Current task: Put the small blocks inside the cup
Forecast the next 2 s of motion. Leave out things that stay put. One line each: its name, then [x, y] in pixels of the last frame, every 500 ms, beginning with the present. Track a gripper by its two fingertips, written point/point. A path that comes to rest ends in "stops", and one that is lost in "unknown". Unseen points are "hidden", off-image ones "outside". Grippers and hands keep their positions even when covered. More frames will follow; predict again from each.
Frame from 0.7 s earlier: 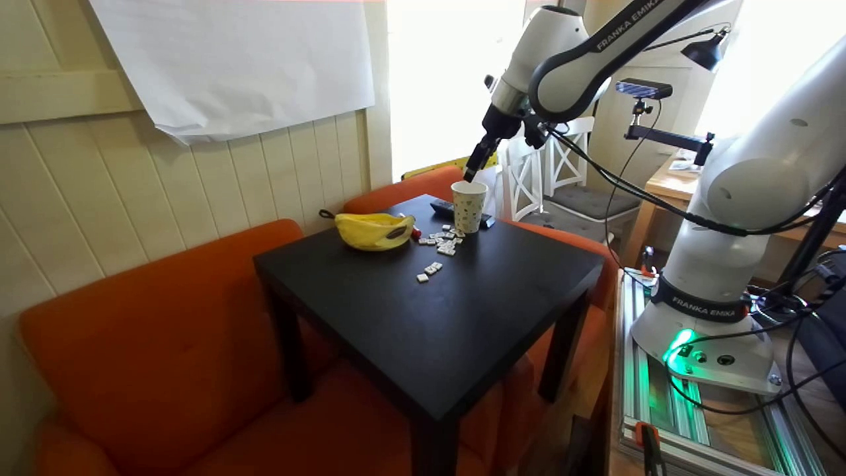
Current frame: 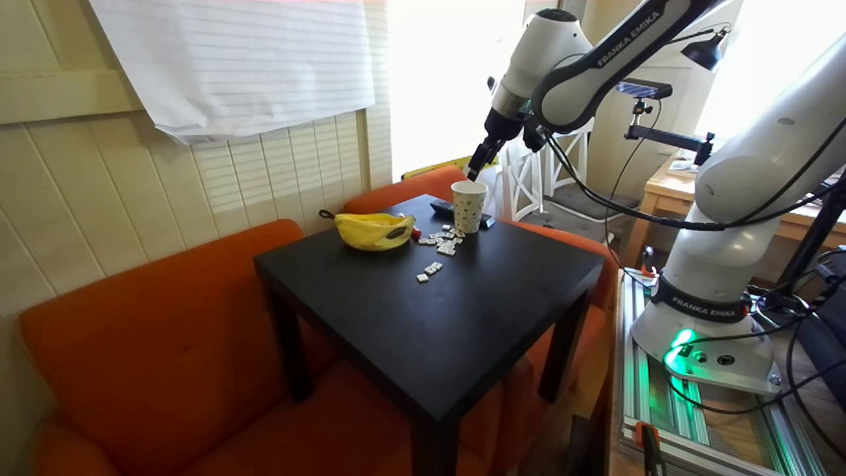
gripper: [486, 162]/[471, 178] [487, 164]/[472, 181] [486, 164]/[471, 180] [487, 165]/[470, 178] [531, 154]/[520, 156]

